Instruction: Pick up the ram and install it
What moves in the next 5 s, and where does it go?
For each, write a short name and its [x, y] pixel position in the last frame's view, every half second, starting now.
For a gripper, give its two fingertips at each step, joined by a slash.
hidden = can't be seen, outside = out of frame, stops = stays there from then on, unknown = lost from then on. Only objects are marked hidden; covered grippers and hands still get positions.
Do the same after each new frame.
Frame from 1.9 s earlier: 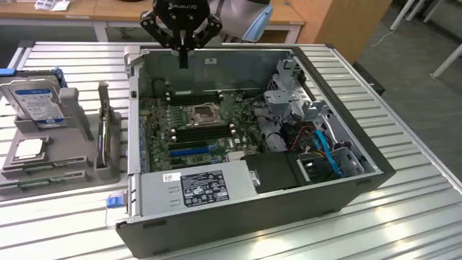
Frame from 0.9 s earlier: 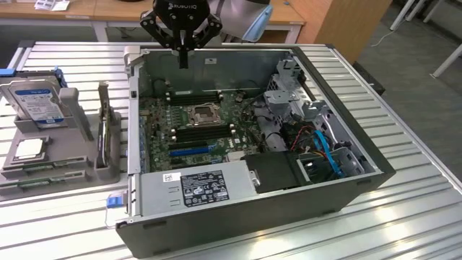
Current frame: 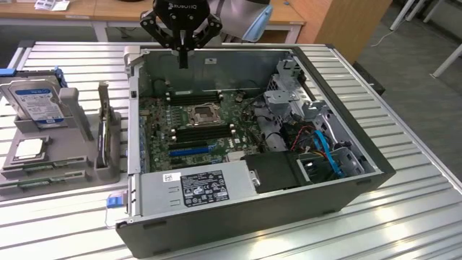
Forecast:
gripper: [184, 69]/[184, 69] [181, 69]/[180, 69] [171, 69]/[171, 69] [160, 70]/[159, 70] [148, 70]/[147, 70] [136, 70]/[135, 70] [124, 71]/[124, 71] [112, 71]/[111, 71] [98, 71]/[98, 71] [84, 72]/[84, 72] [69, 72]/[69, 72]

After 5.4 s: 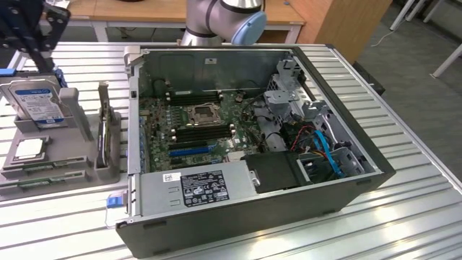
gripper: [57, 73]/[57, 73] [42, 73]/[41, 73] [25, 74]/[25, 74] [18, 74]/[18, 74] [18, 74]/[18, 74] [18, 74]/[17, 74] [14, 74]/[13, 74] [5, 74]/[4, 74] stops

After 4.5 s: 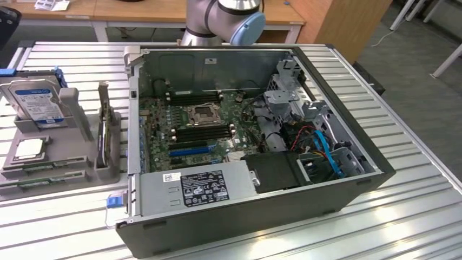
gripper: [4, 75]/[3, 75] [3, 75]/[3, 75] [3, 76]/[2, 76] [2, 76]/[2, 76] [4, 77]/outside [4, 77]/outside [7, 77]/outside stops

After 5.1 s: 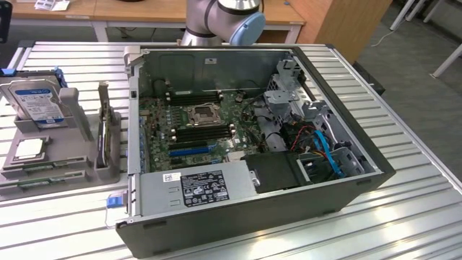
gripper: [6, 78]/outside [6, 78]/outside [6, 79]/outside [6, 79]/outside [6, 79]/outside [6, 80]/[1, 85] [6, 80]/[2, 85] [6, 80]/[3, 86] [7, 84]/[4, 89] [10, 88]/[7, 94] [13, 93]/[10, 98]

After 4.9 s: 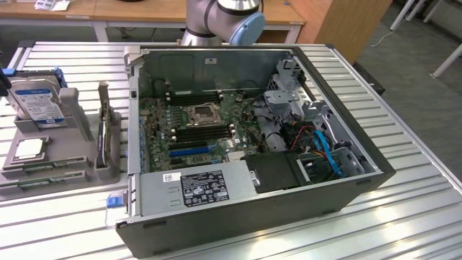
gripper: [12, 92]/[10, 97] [15, 96]/[12, 102] [16, 97]/[14, 103] [18, 95]/[15, 101] [20, 100]/[18, 106] [22, 105]/[20, 110] [24, 109]/[22, 115] [25, 117]/[23, 123] [25, 128]/[23, 134] [25, 138]/[23, 145] [24, 149]/[22, 156]

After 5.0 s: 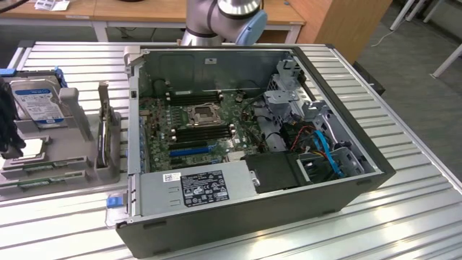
gripper: [24, 149]/[22, 156] [25, 158]/[23, 165] [27, 161]/[25, 168] [31, 160]/[29, 167] [33, 159]/[31, 166] [31, 160]/[29, 167] [29, 163]/[27, 170] [31, 166]/[29, 172] [33, 168]/[31, 175] [35, 171]/[33, 178] [37, 174]/[35, 180]

